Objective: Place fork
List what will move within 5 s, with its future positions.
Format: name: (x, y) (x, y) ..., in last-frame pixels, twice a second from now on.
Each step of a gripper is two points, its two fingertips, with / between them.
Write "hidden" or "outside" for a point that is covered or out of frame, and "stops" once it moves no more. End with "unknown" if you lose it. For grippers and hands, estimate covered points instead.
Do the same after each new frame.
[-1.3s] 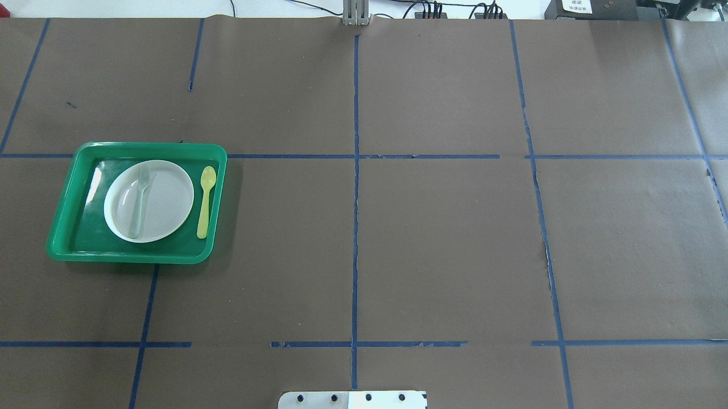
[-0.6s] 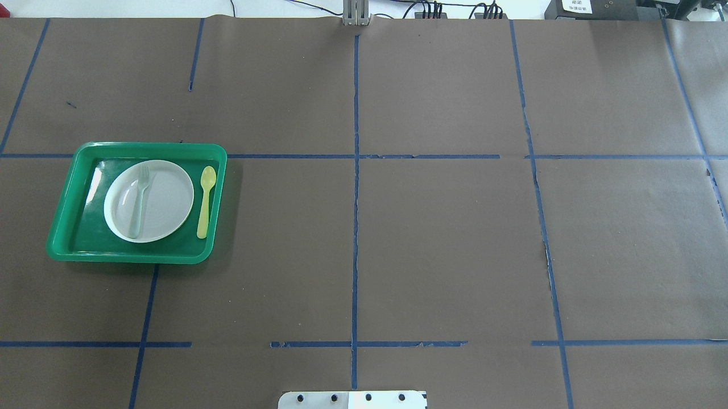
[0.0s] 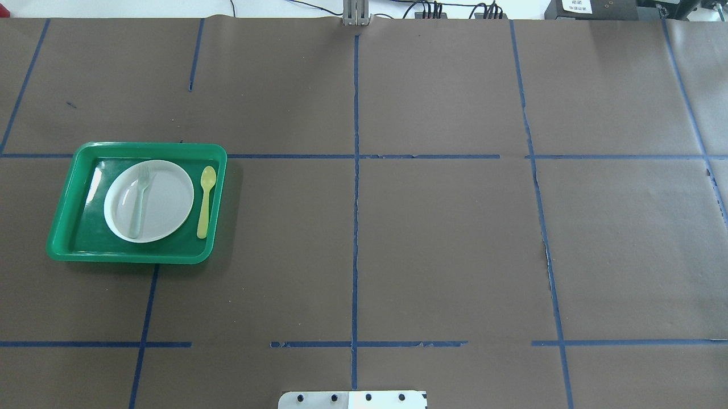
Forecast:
pale translucent plastic fork: (140, 201) (140, 201) (140, 201) (140, 201) (140, 201) (140, 201) (140, 201) (140, 201) (140, 200) (139, 197) (124, 199)
robot's left gripper: outside (11, 173)/(59, 175) (84, 187)/(129, 189) (105, 202)/(144, 204) (119, 205)/(153, 207) (124, 205)/(155, 207) (129, 205)/(153, 207) (133, 206)/(149, 207) (132, 207)/(147, 208) (135, 207)/(143, 207) (130, 205)/(138, 206)

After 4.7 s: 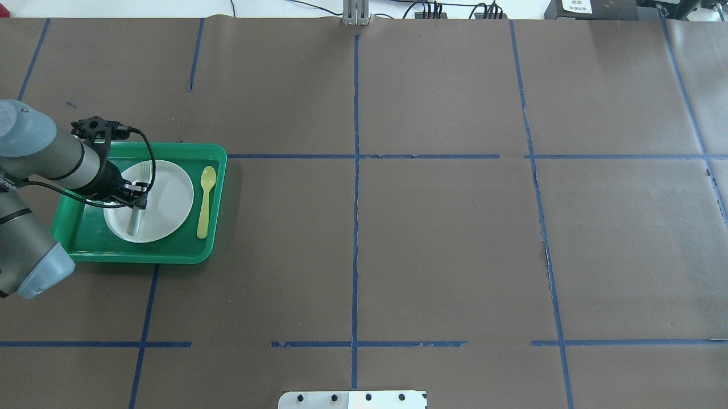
pale translucent plastic fork: (139, 197) (117, 199) (95, 202) (83, 198) (82, 195) (89, 196) stops
robot's left gripper: (135, 205)/(143, 206) (125, 207)/(133, 207) (91, 207)/(99, 208) (71, 204)/(80, 205) (77, 201)/(85, 202) (79, 200)/(89, 201) (72, 193)/(99, 197) (40, 158)/(83, 167) outside outside outside

